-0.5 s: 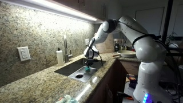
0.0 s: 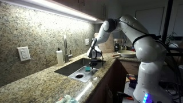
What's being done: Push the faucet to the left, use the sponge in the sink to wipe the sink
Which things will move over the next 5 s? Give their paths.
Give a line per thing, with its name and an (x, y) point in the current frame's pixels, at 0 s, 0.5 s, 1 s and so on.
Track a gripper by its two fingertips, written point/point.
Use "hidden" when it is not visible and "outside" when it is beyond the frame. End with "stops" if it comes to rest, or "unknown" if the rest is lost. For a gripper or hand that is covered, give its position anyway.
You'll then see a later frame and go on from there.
green sponge: (87, 69) (87, 69) (86, 69) (82, 68) (82, 68) (83, 68) (83, 68) (83, 68) (81, 69) (78, 71) (74, 73)
gripper: (92, 69)/(92, 69) (92, 70)/(92, 70) (89, 69)/(89, 69) (84, 67)/(84, 67) (85, 67)/(85, 67) (84, 64)/(84, 64) (84, 66)/(84, 66) (83, 68)/(83, 68) (82, 69)/(82, 69) (79, 71)/(79, 71) (75, 73)/(75, 73)

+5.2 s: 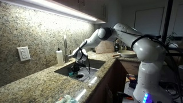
green sponge: (73, 74) hidden hidden hidden (72, 77) (76, 76) (76, 77) hidden hidden hidden hidden
gripper: (73, 75)/(73, 75) (67, 80)/(67, 80) (65, 84)/(65, 84) (66, 84)/(66, 84) (71, 80)/(71, 80) (77, 77)/(77, 77) (77, 77)/(77, 77) (75, 79)/(75, 79) (71, 82)/(71, 82) (70, 84)/(70, 84) (74, 84)/(73, 84)

